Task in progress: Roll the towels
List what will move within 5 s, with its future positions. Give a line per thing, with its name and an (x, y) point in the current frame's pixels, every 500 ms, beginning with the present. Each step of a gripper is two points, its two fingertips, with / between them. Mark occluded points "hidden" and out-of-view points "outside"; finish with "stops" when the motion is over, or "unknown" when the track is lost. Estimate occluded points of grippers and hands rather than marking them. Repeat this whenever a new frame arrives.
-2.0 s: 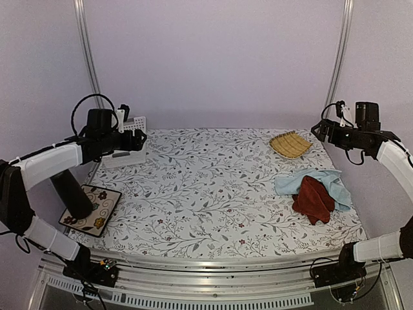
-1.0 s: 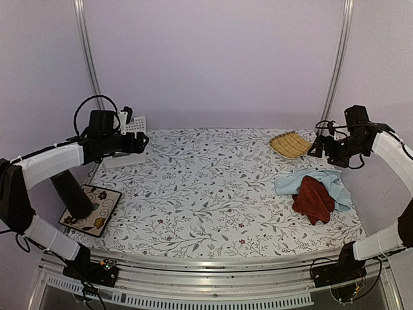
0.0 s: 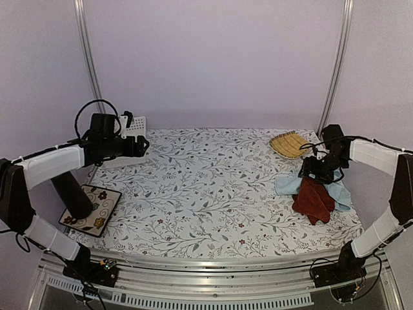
dark red towel: (314, 200) (314, 200) (314, 200) (309, 195) (286, 174) (253, 163) (217, 146) (219, 148) (243, 183) (247, 188) (248, 189)
robot's left gripper: (129, 143)/(149, 145) (129, 144)/(149, 145) (130, 145)/(150, 146) (134, 145)/(154, 146) (138, 141)/(158, 143) (140, 137)/(159, 139) (140, 133)/(159, 135) (140, 131)/(159, 133) (157, 142)/(175, 146) (184, 151)/(202, 157) (197, 170)/(215, 180)
robot's right gripper: (299, 175)/(314, 180) (295, 177)/(307, 179) (300, 182)/(303, 183) (297, 169)/(297, 169) (271, 131)/(272, 131) (231, 115)/(231, 115) (215, 92)/(214, 92) (232, 88)/(232, 88) (279, 152)/(279, 153) (297, 159)/(299, 160) (294, 160)/(311, 167)

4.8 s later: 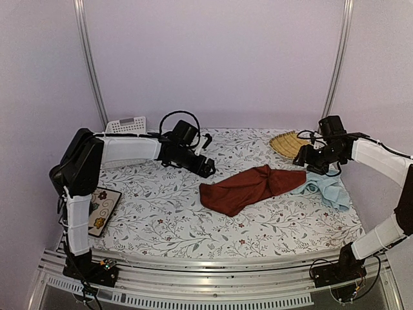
dark red towel: (248, 189) (248, 189) (248, 189) (247, 190) (247, 190) (247, 190) (247, 190) (245, 184) (232, 145) (241, 156) (248, 163)
robot's left gripper: (197, 164)/(215, 172) (198, 178)/(215, 190) (189, 183)/(205, 197) (186, 180)/(204, 193) (185, 181)/(202, 194) (185, 183)/(203, 195) (185, 183)/(203, 195) (186, 181)/(204, 193) (201, 130)/(220, 140) (204, 124)/(223, 132) (216, 128)/(235, 136)
robot's right gripper: (294, 162)/(307, 168) (296, 159)/(317, 169) (292, 168)/(312, 178) (263, 177)/(285, 172) (262, 189)/(276, 181) (267, 183)/(271, 181) (268, 184)/(271, 182) (263, 161)/(264, 161) (255, 90)/(256, 90) (253, 107)/(253, 107) (263, 112)/(264, 111)

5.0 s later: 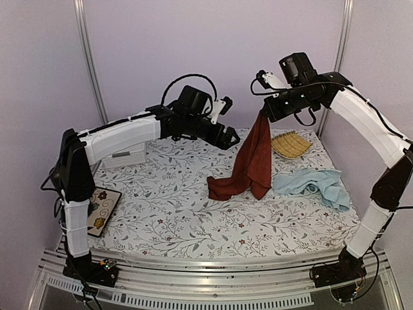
dark red towel: (248, 163) (256, 163) (257, 164) (258, 180) (250, 179) (237, 175) (223, 175) (219, 177) stops
robot's left gripper: (220, 132)/(239, 141) (226, 167)/(241, 182) (217, 196)/(227, 213) (222, 195)/(225, 199) (220, 191)/(220, 192) (204, 158)/(204, 158) (184, 161)/(184, 161) (175, 163)/(175, 163) (171, 164)/(171, 164) (169, 164)/(170, 164) (158, 180)/(159, 180)
robot's right gripper: (264, 113)/(264, 113) (275, 114)/(276, 114) (281, 113)/(283, 113) (283, 112)/(285, 112) (268, 155)/(276, 151) (252, 186)/(261, 179) (255, 193)/(262, 188) (256, 192)/(261, 189) (254, 188)/(261, 184) (258, 183)/(258, 183) (273, 143)/(273, 143)

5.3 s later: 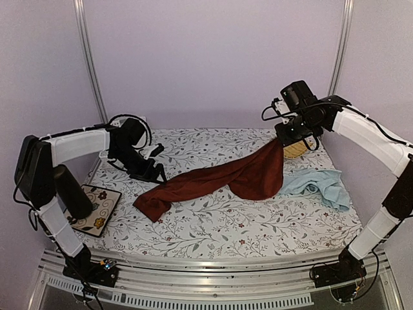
dark red towel: (221, 180) (225, 182) (228, 185) (225, 185) (224, 186) (223, 186) (223, 186) (221, 177) (219, 151) (224, 143) (227, 177)
robot's left gripper: (150, 181)/(167, 183) (163, 175)/(177, 179) (198, 164)/(206, 168) (219, 184)/(221, 185) (207, 179)/(211, 181) (200, 175)/(203, 176) (200, 185)/(203, 186) (198, 182)/(198, 182) (170, 104)/(170, 104) (184, 152)/(185, 152) (189, 172)/(198, 185)
robot's right gripper: (282, 138)/(282, 138) (297, 143)/(298, 143) (298, 147)/(298, 147) (292, 148)/(293, 148) (292, 148)/(292, 148) (293, 150)/(293, 150) (292, 150)/(292, 150) (290, 149)/(290, 149) (294, 110)/(294, 110) (302, 127)/(302, 127) (309, 146)/(309, 146)

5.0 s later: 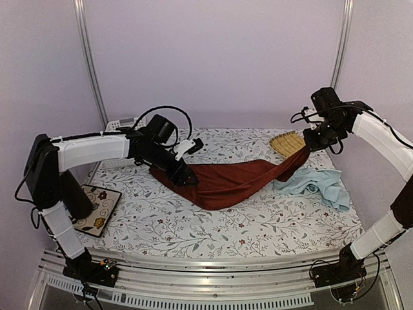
dark red towel: (227, 180) (227, 180) (227, 181) (226, 178) (226, 176) (225, 172) (221, 167) (217, 162) (216, 166) (218, 180) (218, 177)
robot's left gripper: (187, 170)/(197, 183) (184, 171)/(197, 179) (190, 174)/(199, 180) (191, 176)/(195, 178) (191, 176)/(191, 176) (164, 116)/(164, 116) (123, 86)/(123, 86) (99, 111)/(99, 111) (122, 145)/(122, 145) (132, 158)/(132, 158) (136, 149)/(136, 149)
robot's right gripper: (310, 146)/(310, 146) (309, 146)/(309, 146) (306, 147)/(306, 147) (304, 146)/(305, 146) (303, 146)/(303, 146) (302, 127)/(302, 127) (308, 105)/(308, 105) (323, 105)/(323, 105) (302, 137)/(303, 137) (294, 147)/(294, 147) (293, 140)/(293, 140)

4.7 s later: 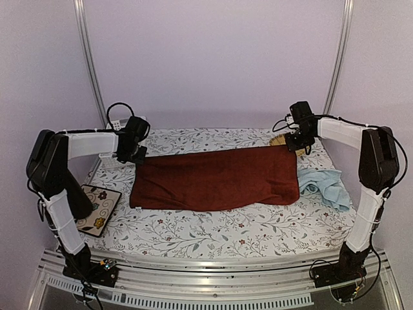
dark red towel: (219, 180) (217, 175) (216, 178) (215, 182) (215, 188) stops
robot's left gripper: (132, 156)/(132, 156) (138, 146)/(138, 146) (135, 147)/(135, 147) (130, 160)/(130, 160) (132, 172)/(132, 172) (134, 184)/(134, 184) (136, 195)/(136, 195) (133, 195)/(139, 197) (127, 179)/(145, 184) (125, 177)/(140, 176) (129, 179)/(142, 178)
robot's right gripper: (294, 145)/(294, 145) (292, 139)/(293, 139) (294, 150)/(294, 150) (298, 159)/(298, 159) (303, 171)/(303, 171) (307, 177)/(308, 177) (302, 184)/(302, 184) (300, 188)/(304, 187) (292, 187)/(309, 181) (295, 162)/(311, 163) (297, 166)/(311, 169)

